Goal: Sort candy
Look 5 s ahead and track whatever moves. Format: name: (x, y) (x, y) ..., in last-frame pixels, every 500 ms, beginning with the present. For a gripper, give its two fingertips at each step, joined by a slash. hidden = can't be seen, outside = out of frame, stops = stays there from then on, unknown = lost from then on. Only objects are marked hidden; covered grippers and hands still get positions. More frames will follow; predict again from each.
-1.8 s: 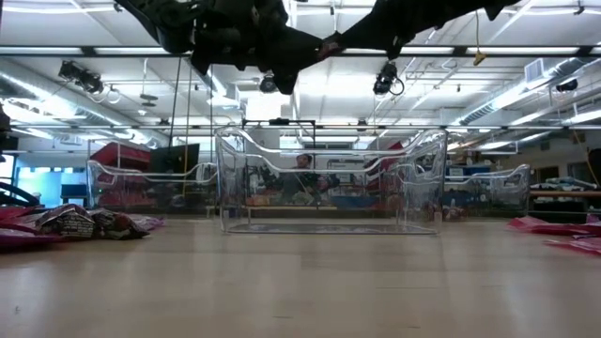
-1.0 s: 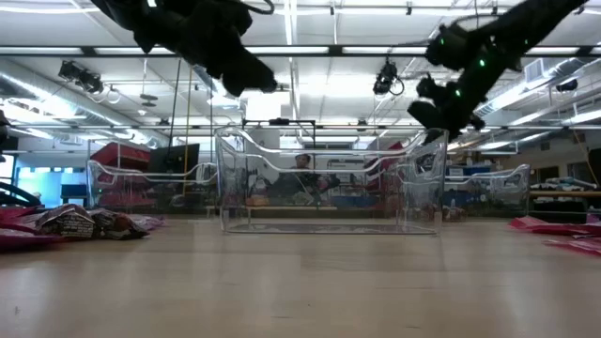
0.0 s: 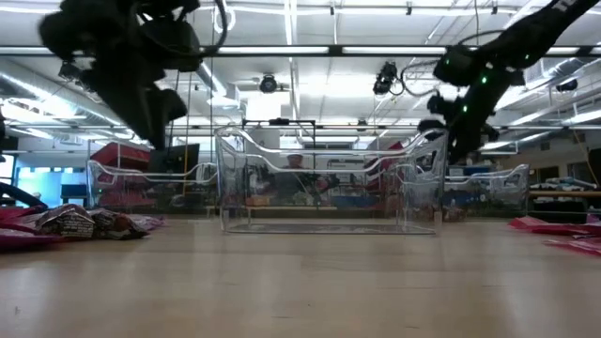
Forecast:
dark candy bar with white print: (66, 222) (63, 222) (61, 222) (122, 175) (225, 98) (277, 71) (295, 77) (313, 83) (328, 70) (374, 91) (430, 170)
robot's left gripper: (156, 149)/(140, 138) (90, 178)/(62, 169) (70, 226)/(37, 219) (60, 212)/(57, 212) (217, 101)/(216, 100) (299, 85)/(299, 85) (314, 90)/(314, 90) (315, 88)/(315, 87) (312, 85)/(315, 83) (296, 79)/(299, 76) (288, 96)/(289, 93)
robot's right gripper: (431, 165)/(448, 164) (422, 136)/(438, 138) (420, 135)/(435, 137) (420, 135)/(434, 137) (392, 98)/(401, 105) (338, 50)/(343, 67) (308, 64)/(316, 75) (306, 74)/(307, 76) (315, 71)/(316, 72) (367, 88)/(367, 88) (427, 177)/(428, 177)

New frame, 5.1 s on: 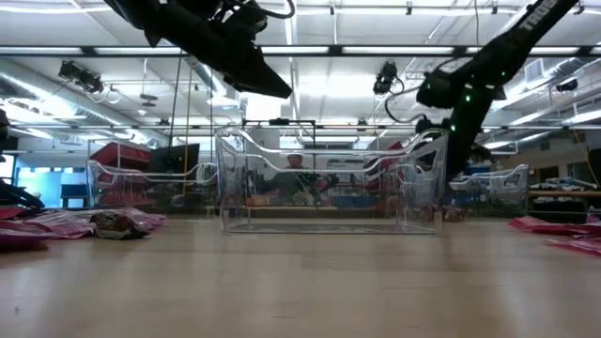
dark candy bar with white print: (441, 186) (438, 208) stops
clear plastic bin: (331, 185) (331, 185) (247, 171) (237, 182) (237, 182) (254, 182) (281, 184) (308, 186) (318, 187) stops
robot's left gripper: (288, 96)/(289, 93) (241, 142)/(236, 139) (191, 148)/(175, 145) (207, 104)/(194, 99) (148, 89)/(145, 86) (155, 151)/(155, 151) (199, 161)/(199, 161) (227, 154)/(227, 154) (219, 152)/(219, 152) (153, 139)/(150, 137) (115, 198)/(92, 193)
robot's right gripper: (436, 188)/(437, 188) (439, 191)/(447, 190) (428, 141)/(437, 140) (393, 115)/(398, 119) (327, 116)/(327, 116) (330, 160)/(330, 160) (364, 168)/(364, 168) (401, 163)/(401, 163) (424, 160)/(424, 160) (413, 108)/(413, 108) (411, 105)/(411, 105)

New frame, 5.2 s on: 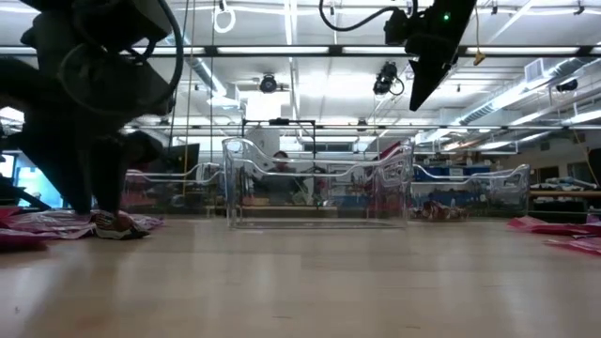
brown wrapped candy bar: (119, 225) (153, 178) (187, 131) (237, 73) (271, 45) (281, 44) (281, 45) (283, 45) (305, 54) (357, 80) (390, 112)
robot's left gripper: (111, 214)/(84, 211) (107, 224)/(105, 224) (159, 164)/(159, 164) (238, 71)/(238, 71) (275, 67)/(275, 67) (281, 63)/(281, 63) (282, 60)/(282, 60) (283, 55)/(283, 54) (285, 60)/(285, 54) (285, 65)/(285, 60) (283, 74)/(282, 70)
robot's right gripper: (413, 109)/(413, 109) (411, 108)/(411, 108) (411, 107)/(411, 107) (369, 81)/(369, 81) (317, 33)/(318, 36) (293, 33)/(295, 32) (290, 32)/(291, 32) (291, 33)/(291, 33) (298, 36)/(298, 36) (338, 38)/(338, 38) (418, 130)/(418, 130)

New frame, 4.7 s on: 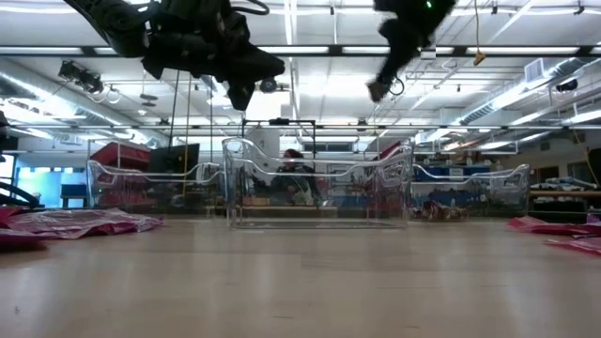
brown wrapped candy bar: (377, 90) (399, 127) (421, 163) (442, 200) stops
pink candy packet: (556, 226) (556, 226) (556, 226) (556, 226) (556, 227) (556, 227) (545, 219) (450, 136) (366, 131) (358, 164) (350, 186)
robot's left gripper: (284, 70)/(283, 66) (282, 77)/(281, 73) (280, 83)/(279, 80) (279, 91)/(278, 89) (277, 88)/(276, 87) (277, 89)/(276, 88) (276, 99)/(275, 98) (280, 82)/(279, 80) (288, 45)/(288, 44) (270, 58)/(270, 58) (263, 67)/(262, 67)
robot's right gripper: (381, 79)/(382, 79) (432, 152)/(432, 152) (449, 175)/(450, 175) (434, 150)/(440, 149) (476, 165)/(484, 169) (535, 219)/(544, 215) (534, 230)/(538, 229) (434, 136)/(435, 136) (349, 123)/(349, 123) (337, 158)/(338, 158) (336, 163)/(338, 162)

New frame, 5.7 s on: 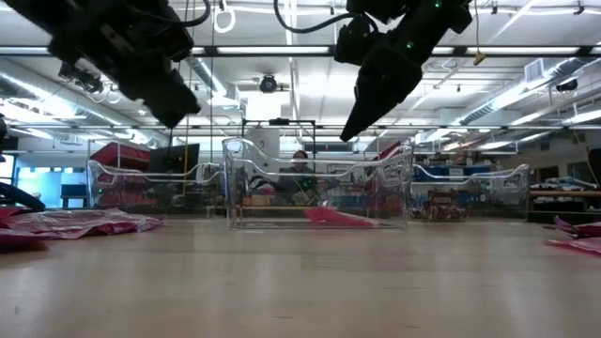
pink candy packet: (66, 223) (66, 222) (66, 221) (80, 216) (148, 196) (217, 176) (274, 172) (281, 217) stops
robot's left gripper: (195, 109)/(195, 109) (114, 152)/(113, 147) (87, 207)/(87, 199) (87, 215)/(85, 213) (149, 143)/(149, 142) (252, 111)/(252, 111) (279, 159)/(279, 159) (279, 160)/(279, 160) (292, 129)/(292, 129) (261, 86)/(261, 85) (247, 92)/(247, 92)
robot's right gripper: (345, 136)/(345, 137) (346, 133)/(346, 133) (346, 133)/(346, 134) (346, 133)/(346, 134) (362, 102)/(363, 102) (388, 89)/(389, 89) (389, 92)/(390, 91) (390, 93)/(391, 93) (428, 116)/(427, 116) (510, 154)/(500, 160) outside

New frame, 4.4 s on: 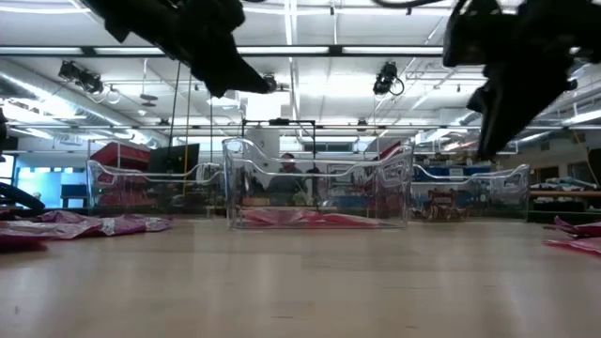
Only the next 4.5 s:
pink candy packet: hidden hidden hidden hidden hidden hidden hidden (419, 117) (369, 122) (339, 135)
purple candy packet: (590, 228) (590, 228) (583, 229) (574, 230) (567, 230) (562, 231) (551, 231) (533, 231) (526, 231) (526, 231)
robot's left gripper: (268, 90)/(268, 90) (249, 90)/(249, 90) (244, 97)/(244, 97) (244, 98)/(244, 98) (243, 99)/(243, 99) (240, 103)/(239, 103) (240, 103)/(240, 103) (241, 102)/(241, 101) (242, 101)/(242, 101) (247, 93)/(247, 93)
robot's right gripper: (489, 151)/(484, 155) outside outside outside outside outside outside (533, 131)/(533, 131) (340, 102)/(340, 102) (338, 141)/(338, 141)

